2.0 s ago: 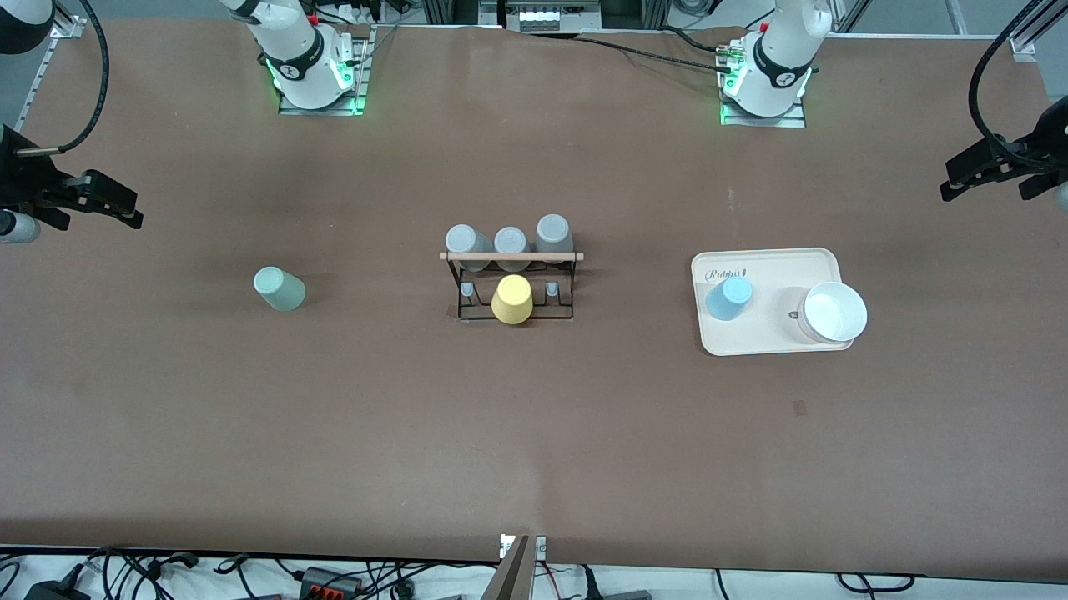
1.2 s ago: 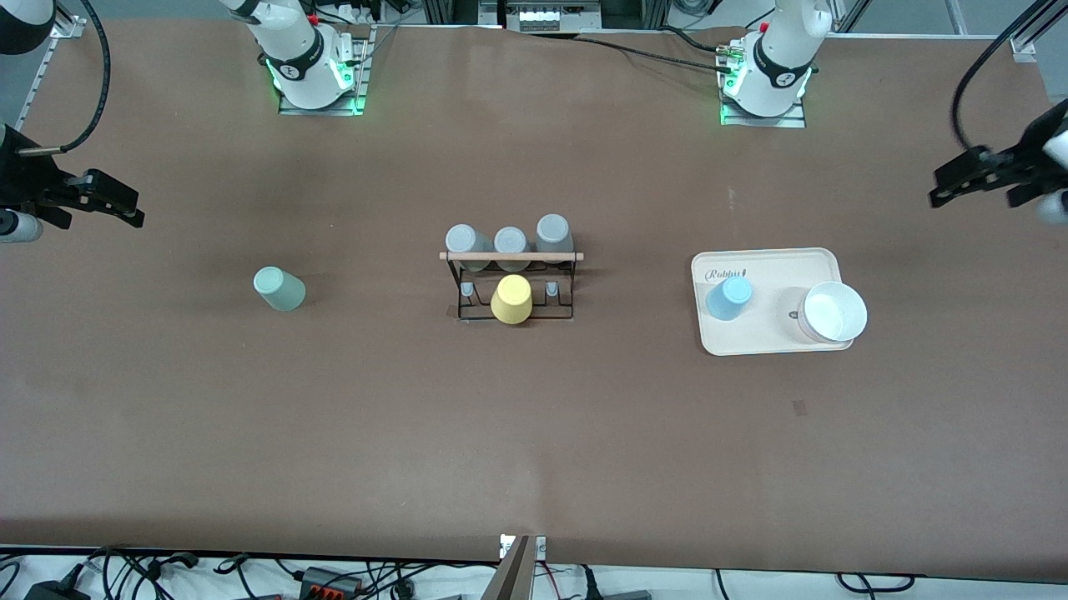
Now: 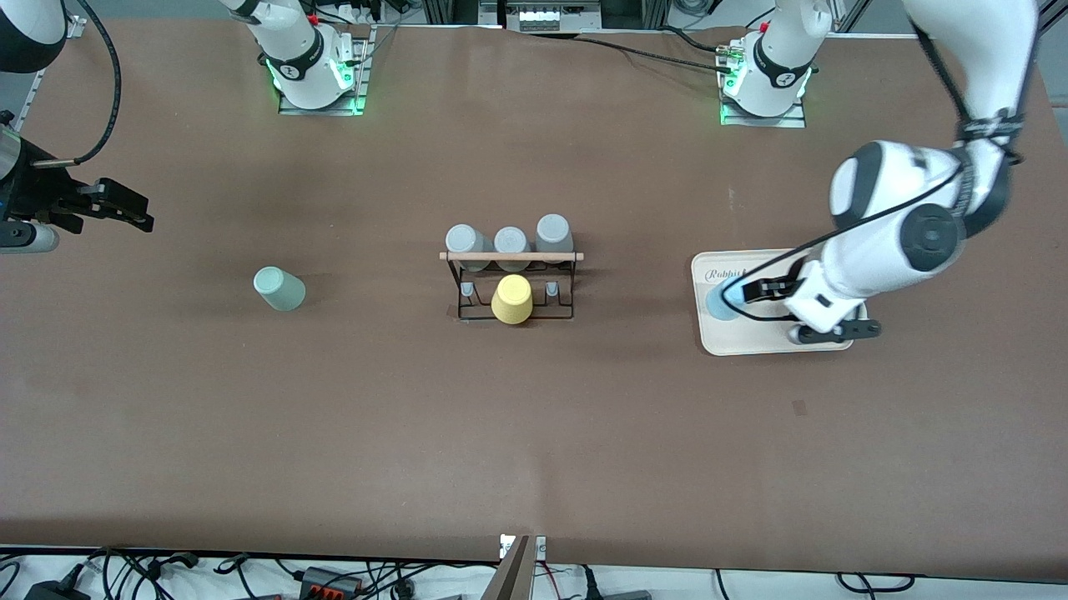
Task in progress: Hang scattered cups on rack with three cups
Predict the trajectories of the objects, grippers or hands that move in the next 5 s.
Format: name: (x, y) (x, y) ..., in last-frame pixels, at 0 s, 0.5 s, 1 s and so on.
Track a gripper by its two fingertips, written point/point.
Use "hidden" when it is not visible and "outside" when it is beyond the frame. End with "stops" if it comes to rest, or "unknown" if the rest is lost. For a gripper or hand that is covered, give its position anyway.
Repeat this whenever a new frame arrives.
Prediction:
light blue cup: (729, 298) (729, 298) (728, 298) (726, 300) (727, 313) (684, 313) (609, 305) (567, 294) (557, 290) stops
robot's left gripper: (749, 298)/(797, 293) (725, 296)/(768, 292) (717, 293)/(760, 289) (718, 292)/(748, 290) (725, 307)/(755, 303) (675, 304)/(707, 294) (592, 294)/(624, 280) (556, 284)/(587, 270) (544, 278)/(574, 264) (539, 288)/(568, 274) (541, 292)/(570, 278)

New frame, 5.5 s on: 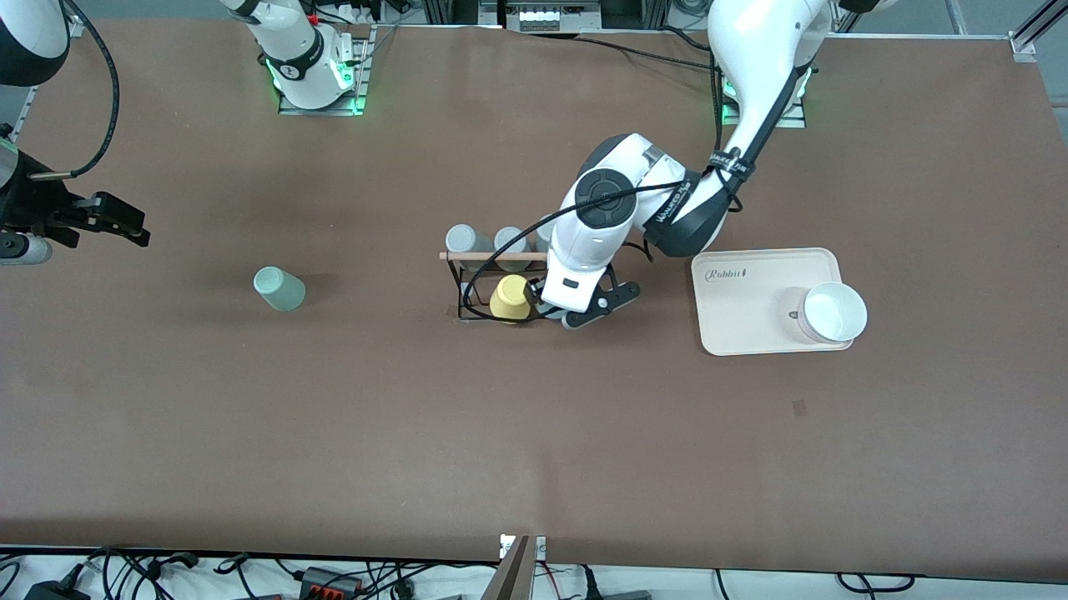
mint green cup: (279, 288) (279, 288) (279, 288) (279, 288) (279, 288) (279, 288) (279, 290) (280, 292) (280, 295) (322, 296) (371, 297)
robot's left gripper: (541, 300)/(578, 281) (615, 319)/(655, 295) (776, 317)/(822, 295) (847, 275)/(903, 268) (903, 198)/(965, 199) (931, 194)/(1001, 195) (939, 198)/(1010, 199) (948, 197)/(1023, 197) stops
robot's right gripper: (79, 241)/(144, 240) (85, 246)/(148, 246) (118, 263)/(176, 262) (145, 262)/(199, 261) (181, 279)/(231, 277) (217, 290)/(264, 288) (240, 291)/(284, 291) (250, 287)/(293, 288) (260, 290)/(291, 290) (269, 298)/(303, 294) (358, 287)/(394, 287)

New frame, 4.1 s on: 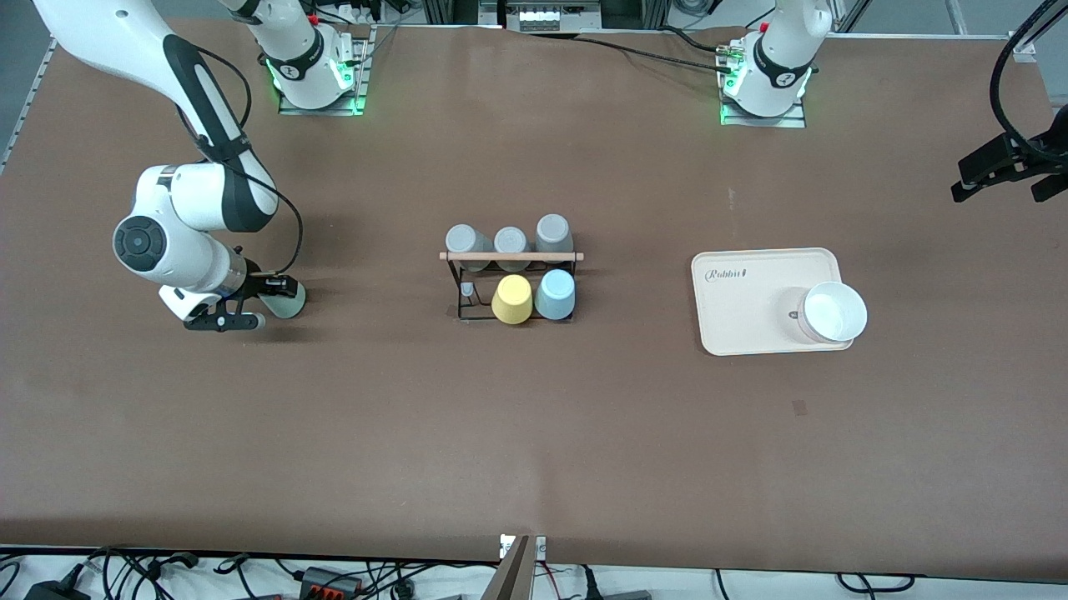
mint green cup: (280, 295) (331, 296) (378, 296) (418, 296) (458, 295) (467, 296) stops
robot's right gripper: (259, 293)/(290, 293) (278, 299)/(313, 294) (376, 285)/(413, 286) (431, 279)/(467, 285) (443, 281)/(477, 288) (445, 285)/(478, 292) (446, 289)/(479, 297) (409, 297)/(459, 311) (301, 308)/(354, 328) (157, 312)/(214, 325) (35, 297)/(104, 298)

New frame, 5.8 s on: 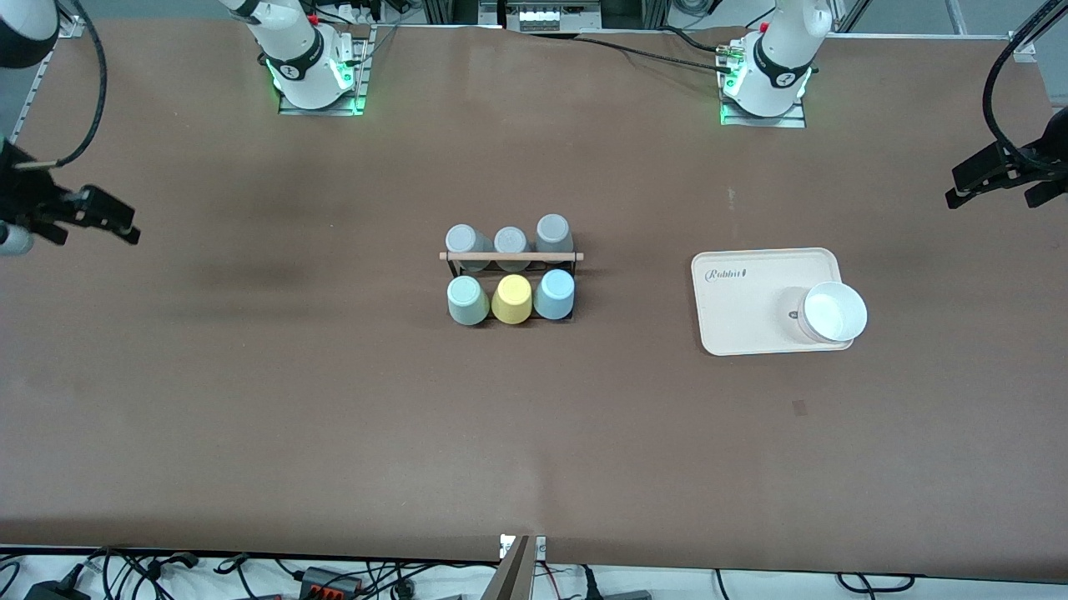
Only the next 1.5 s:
robot's right gripper: (67, 239)/(133, 239) (71, 221)/(137, 221) stops

